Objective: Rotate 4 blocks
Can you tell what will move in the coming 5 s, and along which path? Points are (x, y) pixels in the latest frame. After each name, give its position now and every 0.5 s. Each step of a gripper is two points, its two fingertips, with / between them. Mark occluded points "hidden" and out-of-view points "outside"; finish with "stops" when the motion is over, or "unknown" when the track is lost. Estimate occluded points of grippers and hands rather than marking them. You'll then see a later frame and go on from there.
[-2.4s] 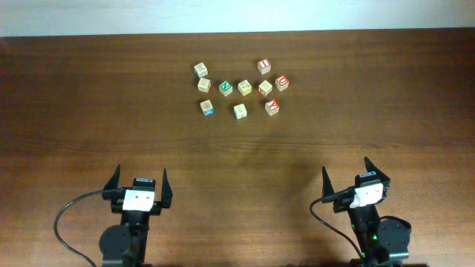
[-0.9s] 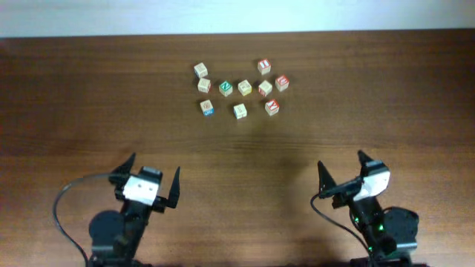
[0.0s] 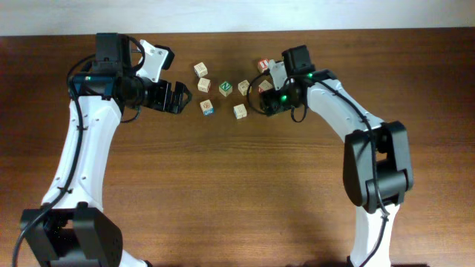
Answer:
red Y letter block: hidden hidden (272, 150) (272, 150) (272, 150) (272, 150) (272, 150) (261, 146) (253, 147) stops
pale wooden letter block: (240, 111) (240, 111) (240, 111) (244, 120) (252, 136) (256, 145) (256, 145) (251, 145) (242, 147) stops
robot's right gripper: (261, 106)/(280, 99) (273, 118)/(280, 118) (259, 135)/(277, 134) (231, 111)/(242, 109) (251, 141)/(260, 141) (264, 103)/(277, 104) (282, 150)/(293, 151) (268, 141)/(278, 143) (242, 130)/(253, 129) (240, 138)/(250, 136) (278, 68)/(289, 66)

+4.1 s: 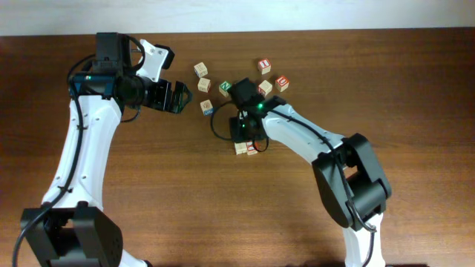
red U letter block: (281, 83) (282, 84) (282, 85) (277, 113) (270, 147) (269, 154) stops
wooden block with green R side: (265, 88) (265, 88) (265, 88) hidden hidden (265, 88) (269, 96) (282, 139) (286, 154) stops
robot's left gripper: (160, 88)/(191, 97) (160, 88)/(191, 97) (160, 88)/(191, 97) (160, 88)/(191, 97) (160, 88)/(191, 97) (160, 88)/(191, 96) (160, 88)/(191, 97) (160, 88)/(191, 97) (160, 88)/(191, 97) (160, 88)/(191, 97) (175, 101)/(208, 106)
robot's right gripper: (236, 134)/(247, 133) (241, 119)/(252, 118) (277, 72)/(288, 69) (278, 97)/(286, 97) (260, 147)/(274, 147) (260, 68)/(274, 65) (261, 93)/(271, 92) (278, 142)/(291, 141) (269, 122)/(288, 121) (241, 91)/(260, 91) (309, 124)/(330, 126)

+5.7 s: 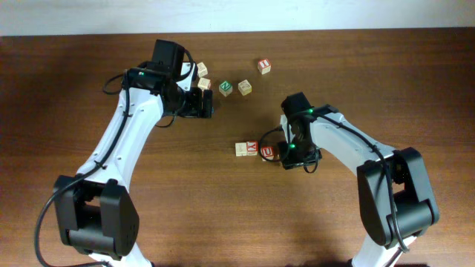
red Y letter block: (252, 148) (252, 148) (252, 148) (252, 148) (252, 148) (249, 149) (247, 149) (247, 150) (247, 150) (244, 150) (238, 151)
pale wooden letter block: (241, 149) (241, 149) (241, 149) (241, 149) (241, 149) (239, 149) (237, 150) (237, 150) (237, 150) (234, 150) (228, 151)
red U letter block: (267, 154) hidden hidden (262, 145) (262, 145) (260, 145) (258, 147) (258, 150) (258, 150) (255, 151) (249, 152)
wooden block with green R side: (285, 155) hidden hidden (284, 151) (276, 149) (272, 149) (269, 150) (269, 150) (269, 150) (266, 151) (260, 153)
robot's left gripper: (177, 109)/(211, 109) (177, 109)/(211, 109) (177, 109)/(211, 109) (177, 109)/(211, 110) (177, 110)/(211, 111) (177, 111)/(211, 112) (177, 111)/(211, 112) (174, 118)/(202, 119) (207, 135)/(207, 135) (206, 147)/(206, 147) (214, 141)/(214, 141)
robot's right gripper: (284, 165)/(295, 163) (272, 158)/(274, 158) (264, 154)/(266, 154) (302, 146)/(303, 147) (283, 143)/(284, 143) (257, 117)/(259, 117) (252, 139)/(253, 139) (276, 98)/(276, 98) (290, 137)/(291, 137) (276, 144)/(277, 144) (276, 143)/(276, 143)

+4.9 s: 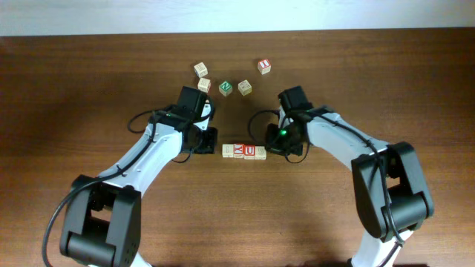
red Y letter block: (238, 151) (238, 151) (238, 151) (239, 151) (238, 151) (233, 149) (225, 148) (219, 147) stops
pale wooden letter block: (228, 151) (228, 151) (228, 151) (228, 151) (227, 150) (223, 150) (216, 150) (213, 150) (215, 150) (220, 151) (220, 151)
red U letter block: (249, 152) (249, 152) (249, 152) (250, 152) (249, 151) (243, 149) (235, 146) (227, 144) (224, 143) stops
wooden block with green R side: (260, 153) (260, 153) (260, 153) (261, 153) (260, 152) (254, 149) (245, 145) (235, 142) (229, 140) (224, 139) (222, 139)
robot's left gripper: (207, 146)/(207, 146) (223, 147)/(223, 147) (222, 151)/(222, 151) (222, 149)/(222, 149) (222, 150)/(222, 150) (219, 149)/(219, 149) (213, 150)/(213, 150) (208, 151)/(208, 151) (207, 152)/(207, 152) (213, 153)/(213, 153) (207, 150)/(207, 150)
robot's right gripper: (268, 149)/(268, 149) (270, 150)/(270, 150) (270, 150)/(270, 150) (268, 152)/(268, 152) (267, 152)/(267, 153) (263, 149)/(263, 149) (253, 144)/(254, 144) (243, 140)/(244, 140) (234, 137)/(234, 137) (226, 138)/(226, 138) (222, 139)/(222, 139)

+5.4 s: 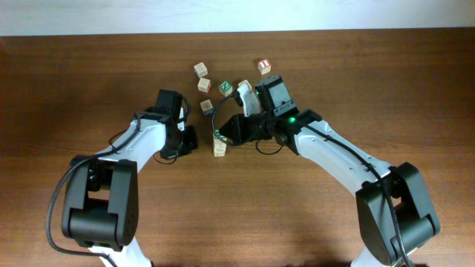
robot's left gripper: (191, 150)/(191, 150) (188, 151)/(188, 151) (188, 151)/(188, 151) (174, 116)/(174, 116) (133, 108)/(176, 106) (133, 108)/(176, 106) (133, 108)/(176, 106) (133, 108)/(176, 106) (109, 132)/(154, 133) (121, 166)/(163, 170) (121, 165)/(163, 170)
robot's right gripper: (221, 132)/(221, 132) (217, 134)/(220, 134) (215, 133)/(221, 133) (254, 100)/(264, 98) (371, 194)/(419, 171) (383, 154)/(431, 157) (329, 164)/(366, 160) stops

